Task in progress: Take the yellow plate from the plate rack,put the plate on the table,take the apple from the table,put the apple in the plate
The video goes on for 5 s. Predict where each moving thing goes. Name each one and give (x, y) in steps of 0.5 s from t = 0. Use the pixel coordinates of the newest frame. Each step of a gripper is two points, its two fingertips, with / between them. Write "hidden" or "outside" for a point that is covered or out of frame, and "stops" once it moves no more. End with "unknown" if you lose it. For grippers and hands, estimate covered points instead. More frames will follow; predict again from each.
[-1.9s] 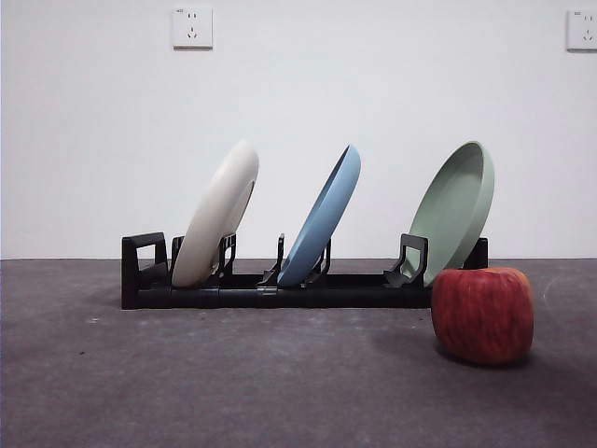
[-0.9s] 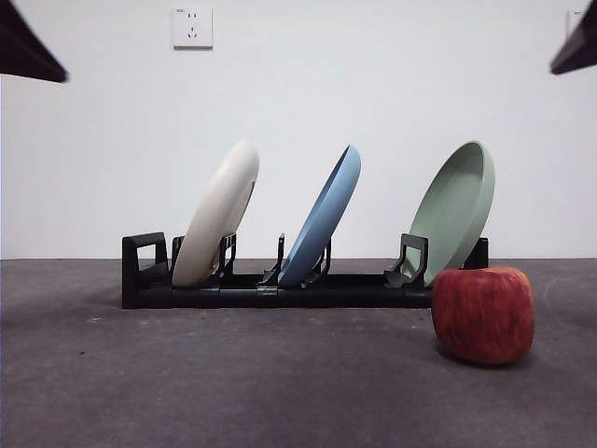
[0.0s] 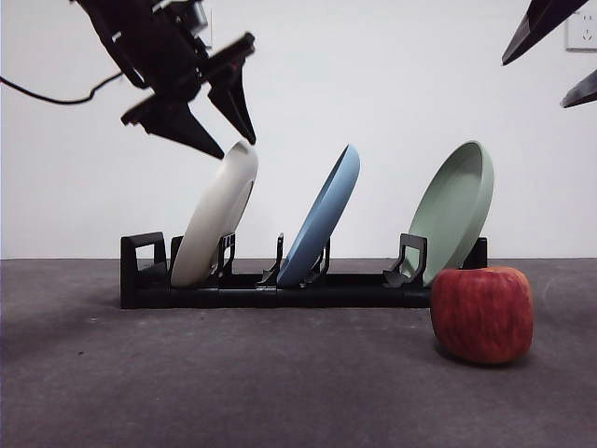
pale cream plate: (215, 214) (215, 213) (171, 70) (134, 15) (216, 250) (256, 346) stops
red apple: (482, 315) (482, 315) (482, 315) (482, 315) (482, 315) (482, 315) (482, 315) (483, 315) (484, 315) (401, 183) (251, 225)
left gripper: (223, 157)/(254, 144) (240, 154)/(249, 151) outside outside (299, 226)/(309, 233) (326, 353)/(346, 371) outside outside outside outside outside
right gripper: (503, 64)/(562, 105) (504, 67)/(564, 109) (504, 68)/(564, 110) (507, 70)/(567, 110) (512, 74)/(575, 111) (511, 75)/(573, 112) (451, 145)/(530, 167) (421, 244)/(514, 246) (443, 343)/(530, 319) (354, 195)/(441, 198) (201, 241)/(295, 238)

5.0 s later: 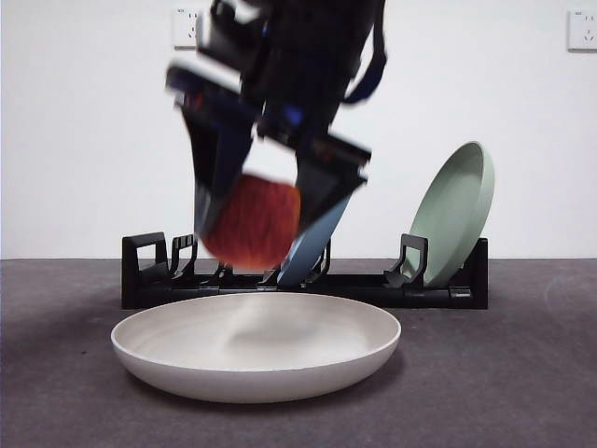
red apple: (251, 222) (262, 302) (257, 311) stops
left gripper: outside outside outside outside outside (134, 49)/(140, 44) (68, 99)/(74, 93) (26, 157)/(33, 149) outside outside outside
right gripper: (201, 237)/(295, 235) (215, 328)/(306, 311) (200, 333)/(309, 323) (192, 229)/(295, 236) (325, 70)/(374, 83) (503, 41)/(511, 46) (510, 129)/(514, 134) (529, 188)/(535, 196) stops

